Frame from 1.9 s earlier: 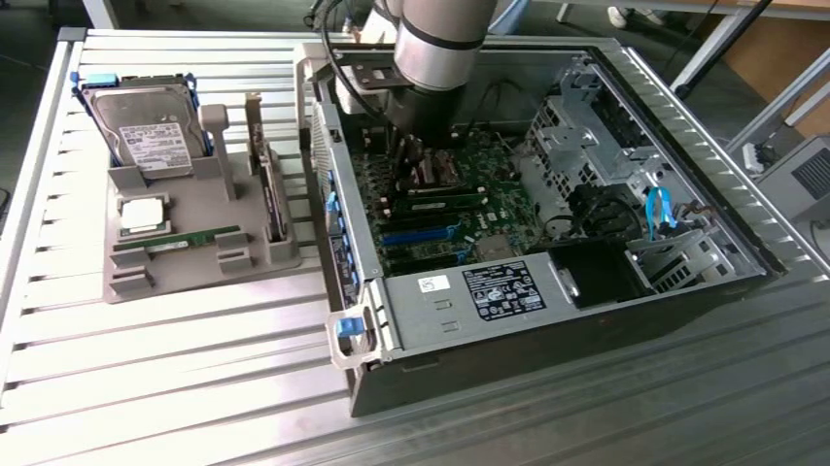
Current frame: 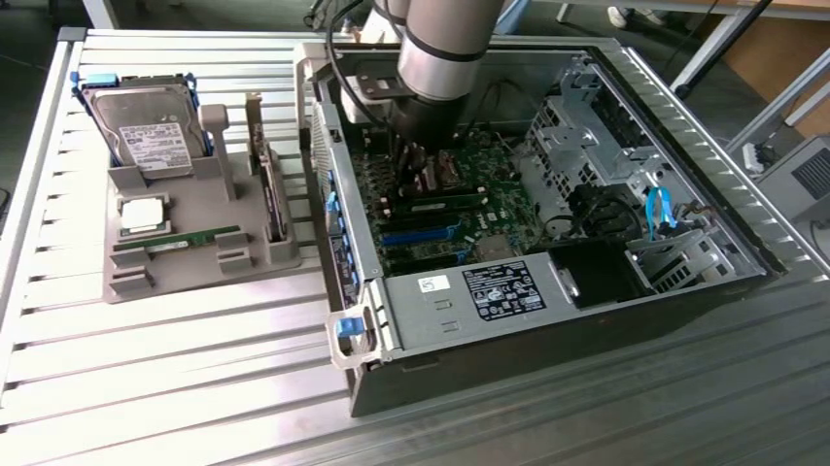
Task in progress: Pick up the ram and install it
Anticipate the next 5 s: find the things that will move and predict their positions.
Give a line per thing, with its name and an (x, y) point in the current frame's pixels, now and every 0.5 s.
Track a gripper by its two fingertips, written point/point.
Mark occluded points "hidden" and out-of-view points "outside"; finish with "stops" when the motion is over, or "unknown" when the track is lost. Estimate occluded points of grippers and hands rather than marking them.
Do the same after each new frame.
black robot gripper: (390, 203)/(393, 199) (390, 204)/(393, 200) (396, 199)/(399, 195) (418, 190)/(420, 186) (450, 188)/(453, 184) (465, 183)/(468, 179) (478, 174)/(480, 170) (485, 158)/(487, 155) (493, 143)/(494, 139) (500, 128)/(502, 124) (503, 122)/(504, 118)

